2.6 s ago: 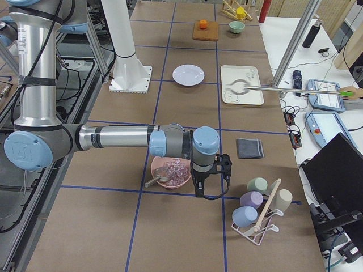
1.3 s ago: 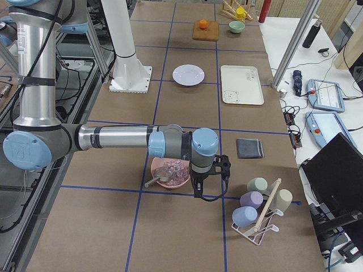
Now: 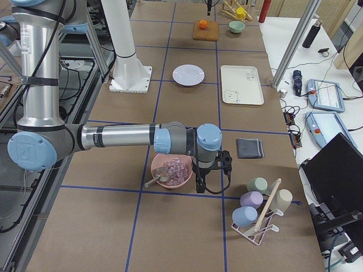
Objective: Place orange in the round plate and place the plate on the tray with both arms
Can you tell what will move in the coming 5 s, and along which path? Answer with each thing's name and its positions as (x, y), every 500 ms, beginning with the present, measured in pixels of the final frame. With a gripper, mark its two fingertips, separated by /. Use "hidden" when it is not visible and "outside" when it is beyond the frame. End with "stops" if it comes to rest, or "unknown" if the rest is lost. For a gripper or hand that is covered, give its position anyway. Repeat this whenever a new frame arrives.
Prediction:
orange: (203, 24) (203, 24) (203, 25) (204, 25) (207, 25) (212, 29) (201, 49) (196, 61) (191, 72) (189, 76) (188, 76)
robot's left gripper: (209, 11)/(208, 16) (206, 18)/(206, 23) (205, 21)/(204, 26) (203, 23)/(202, 28) (207, 24)/(207, 28) (213, 28)/(214, 33) (200, 49)/(202, 54) (192, 65)/(194, 70) (190, 73)/(192, 79) (190, 68)/(191, 75) (204, 53)/(205, 59)
robot's right gripper: (197, 170)/(199, 189) (197, 170)/(198, 189) (197, 170)/(198, 190) (197, 169)/(198, 188) (205, 157)/(204, 175) (211, 140)/(211, 156) (218, 121)/(218, 137) (218, 100)/(217, 115) (215, 93)/(214, 107) (212, 88)/(210, 102) (204, 83)/(202, 97)

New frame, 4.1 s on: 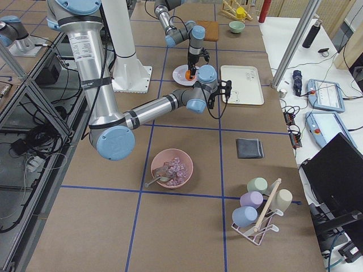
orange: (189, 75) (188, 76) (188, 76) (188, 76) (188, 76) (188, 76) (189, 76) (190, 75) (191, 75) (199, 69) (207, 64)
round white plate: (188, 75) (188, 75) (188, 75) (188, 75) (188, 75) (188, 75) (188, 75) (189, 74) (189, 74) (196, 69) (204, 64)
robot's left gripper: (189, 74)/(191, 79) (191, 65)/(193, 71) (210, 47)/(212, 53) (222, 33)/(224, 39) (224, 30)/(227, 36) (224, 28)/(226, 34) (224, 24)/(225, 30) (222, 18)/(223, 25) (222, 13)/(222, 20) (222, 10)/(222, 17) (221, 7)/(221, 15)
robot's right gripper: (215, 91)/(213, 106) (210, 86)/(209, 101) (201, 82)/(199, 95) (195, 77)/(193, 90) (193, 76)/(189, 89) (188, 75)/(185, 88) (188, 74)/(185, 87) (189, 74)/(186, 86) (190, 75)/(187, 85) (190, 77)/(189, 79) (194, 71)/(194, 72)

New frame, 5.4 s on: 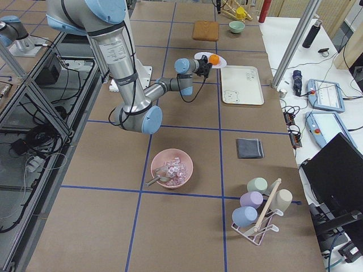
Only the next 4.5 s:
orange: (214, 60) (225, 67) (236, 74) (246, 80) stops
round white plate: (210, 60) (222, 68) (233, 75) (242, 82) stops
robot's left gripper: (219, 7)/(219, 14) (219, 6)/(219, 14) (219, 6)/(219, 14) (219, 6)/(219, 13) (218, 5)/(218, 13) (215, 4)/(215, 11) (211, 4)/(210, 10) (202, 2)/(201, 7) outside/(197, 0) outside
robot's right gripper: (208, 66)/(208, 67) (229, 75)/(229, 75) (240, 81)/(239, 82) (242, 79)/(239, 84) (242, 87)/(238, 100) (238, 113)/(239, 127) (220, 160)/(224, 176) (203, 170)/(205, 189) (200, 171)/(200, 190) (200, 169)/(200, 189)

